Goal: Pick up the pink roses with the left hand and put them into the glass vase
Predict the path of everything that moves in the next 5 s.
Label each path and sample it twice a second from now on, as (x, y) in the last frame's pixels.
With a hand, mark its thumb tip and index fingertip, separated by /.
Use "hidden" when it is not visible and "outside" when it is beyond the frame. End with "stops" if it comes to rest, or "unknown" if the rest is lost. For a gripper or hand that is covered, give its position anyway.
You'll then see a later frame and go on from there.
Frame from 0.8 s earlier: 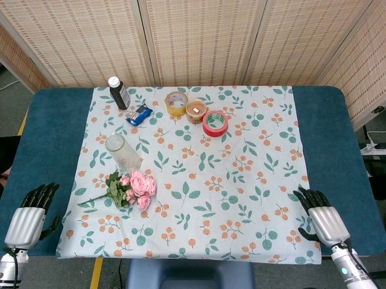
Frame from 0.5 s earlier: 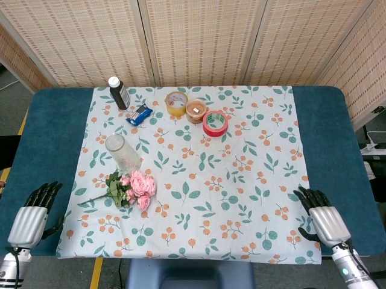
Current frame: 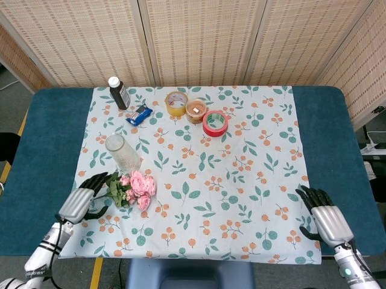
pink rose bouquet: (129, 190) (129, 190) (127, 191) (107, 174) (83, 140) (79, 95) (115, 83) (130, 94) (126, 104) (126, 114) (118, 120)
left hand: (107, 207)/(112, 176) (122, 201)/(128, 173) (119, 200)/(127, 181) (104, 191)/(104, 175) (86, 163)/(80, 150) (86, 120)/(78, 106) (117, 107)/(110, 95) (128, 119)/(121, 105) (125, 125)/(119, 113) (127, 135)/(118, 118) (121, 141)/(108, 119)

